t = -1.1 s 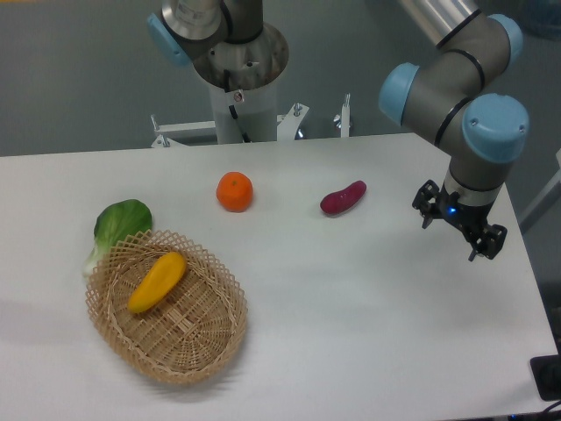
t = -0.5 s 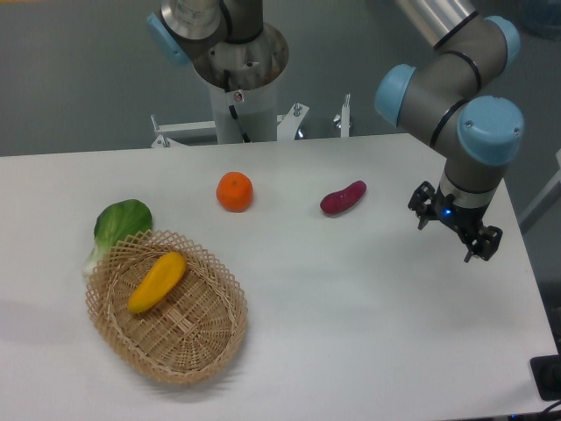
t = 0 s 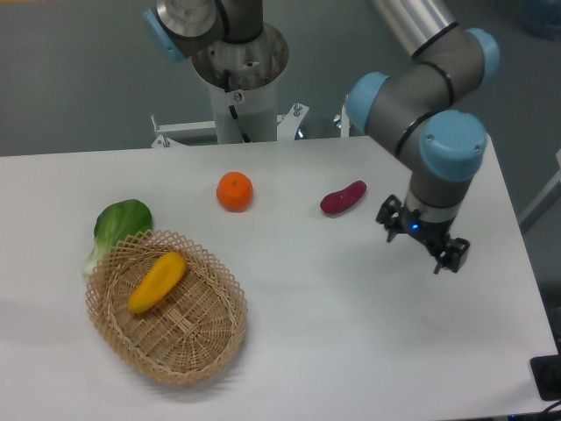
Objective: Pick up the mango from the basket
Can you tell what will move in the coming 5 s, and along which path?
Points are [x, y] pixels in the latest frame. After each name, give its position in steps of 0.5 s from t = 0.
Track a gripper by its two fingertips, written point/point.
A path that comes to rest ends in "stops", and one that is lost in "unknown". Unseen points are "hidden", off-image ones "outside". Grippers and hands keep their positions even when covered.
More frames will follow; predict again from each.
yellow mango: [157, 282] [157, 282] [157, 282] [157, 282] [157, 282] [157, 282] [156, 281] [156, 273] [189, 278] [262, 286] [346, 276]
gripper: [438, 269]/[394, 240] [376, 288]/[329, 265] [295, 308]/[250, 283] [203, 320]/[161, 291] [168, 313]/[128, 284] [159, 314]/[119, 286] [156, 310]/[116, 286] [138, 294]/[128, 287] [179, 300]/[168, 294] [251, 313]/[239, 307] [341, 297]/[328, 291]

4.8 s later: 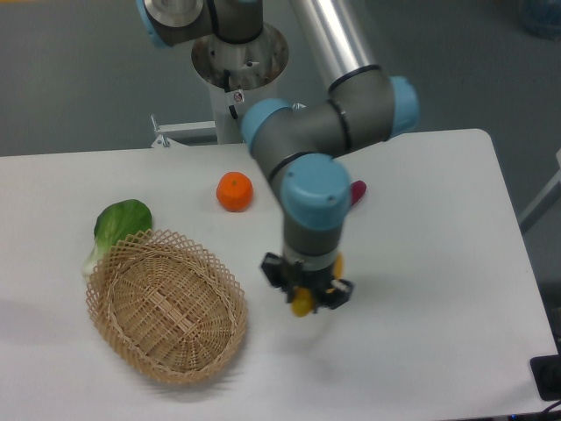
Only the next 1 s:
yellow mango: [317, 284] [405, 259] [460, 245]
gripper: [306, 309]/[292, 303] [400, 277]/[386, 271] [456, 264]/[441, 255]

